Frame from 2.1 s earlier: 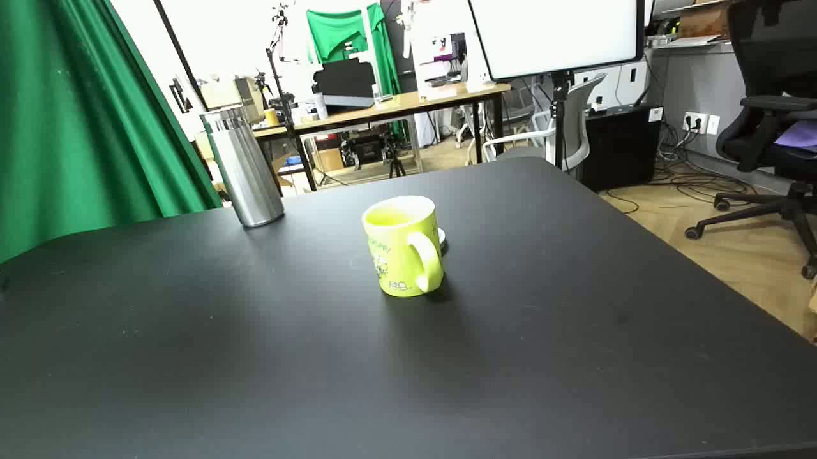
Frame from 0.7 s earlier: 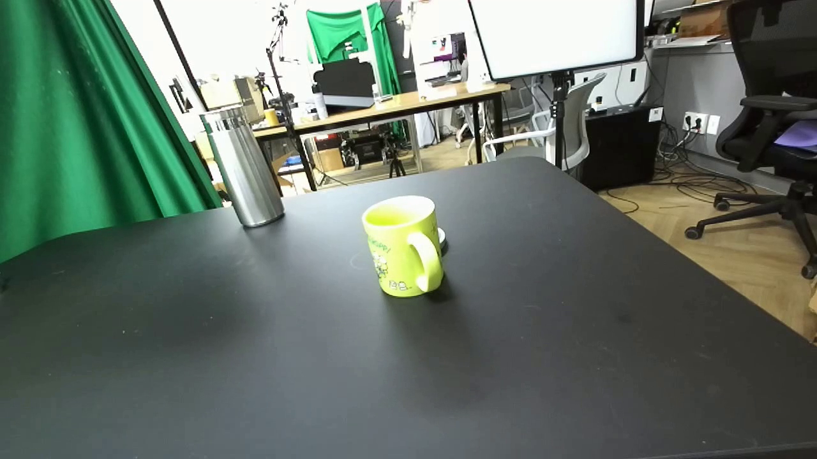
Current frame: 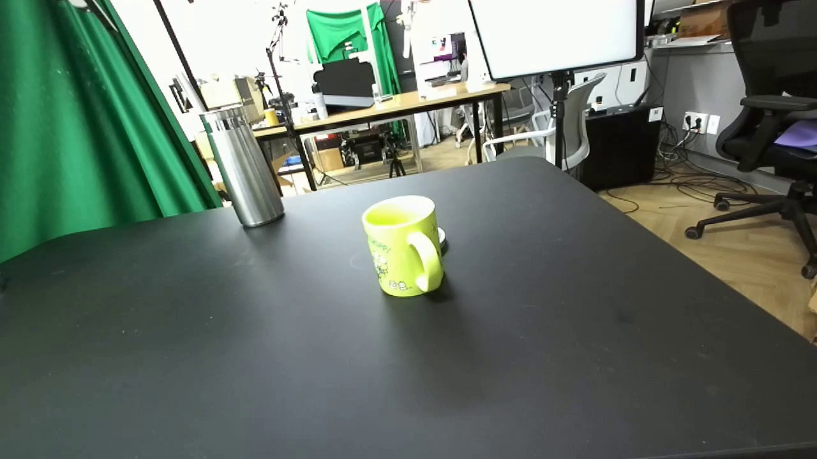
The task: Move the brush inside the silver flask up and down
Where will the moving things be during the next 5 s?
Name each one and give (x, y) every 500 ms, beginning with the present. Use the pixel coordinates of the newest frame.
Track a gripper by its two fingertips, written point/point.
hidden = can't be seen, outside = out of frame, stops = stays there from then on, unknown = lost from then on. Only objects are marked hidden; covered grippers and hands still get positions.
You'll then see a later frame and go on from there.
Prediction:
long-handled bottle brush: (217, 133) (217, 133) (217, 133) (217, 133) (217, 133) (217, 133) (217, 133) (217, 132) (210, 105) (199, 69) (201, 76)
black robot gripper: (115, 31)/(192, 1) (124, 32)/(199, 3) (121, 40)/(194, 19) (124, 59)/(183, 40) (149, 69)/(200, 55) (162, 80)/(201, 69) (174, 92)/(201, 83) (184, 95)/(200, 89) (180, 60)/(190, 55) (169, 18)/(179, 14) (173, 26)/(184, 22)

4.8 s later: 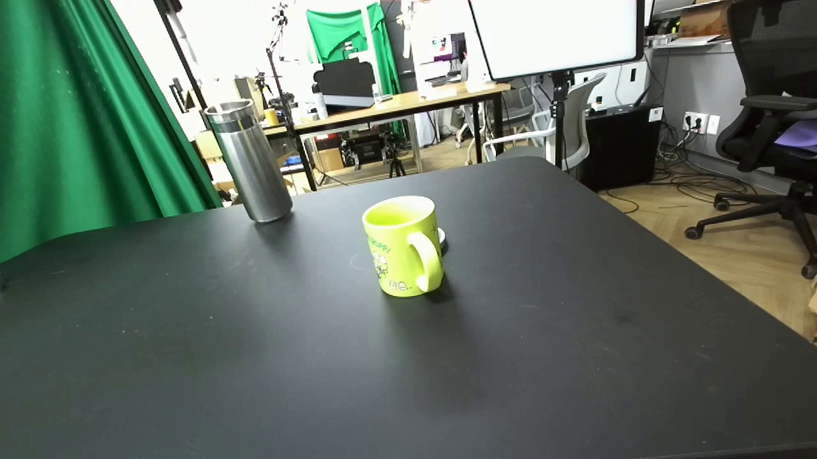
silver flask: (251, 162) (248, 162) (255, 161) (275, 158) (288, 155) stops
long-handled bottle brush: (198, 66) (205, 89) (219, 99) (244, 87) (258, 87) (257, 102) (248, 98) (239, 76) (249, 79) (272, 114) (273, 113)
black robot gripper: (168, 14)/(179, 10) (180, 44)/(191, 40) (196, 57)/(207, 53) (218, 45)/(229, 41) (234, 45)/(244, 42) (233, 59)/(243, 55) (223, 56)/(233, 52) (212, 32)/(223, 28) (224, 33)/(236, 29) (250, 70)/(261, 67) (253, 69)/(264, 65)

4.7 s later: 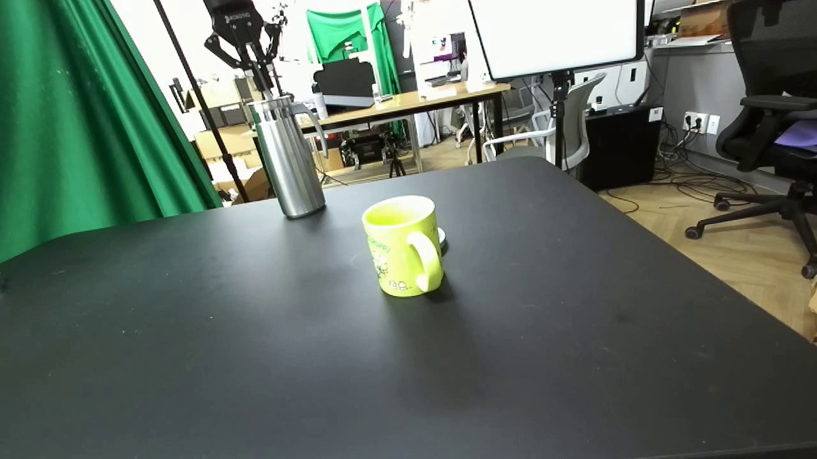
long-handled bottle brush: (281, 134) (267, 95) (261, 74) (274, 104) (276, 115) (261, 74) (261, 75) (282, 135) (283, 132) (283, 130) (283, 122)
black robot gripper: (260, 91)/(271, 87) (247, 49)/(257, 46) (242, 28)/(252, 24) (255, 59)/(265, 56) (256, 70)/(266, 68) (240, 28)/(250, 25) (239, 29)/(250, 27) (262, 92)/(273, 89) (263, 89)/(275, 86) (265, 86)/(277, 83) (262, 74)/(275, 70)

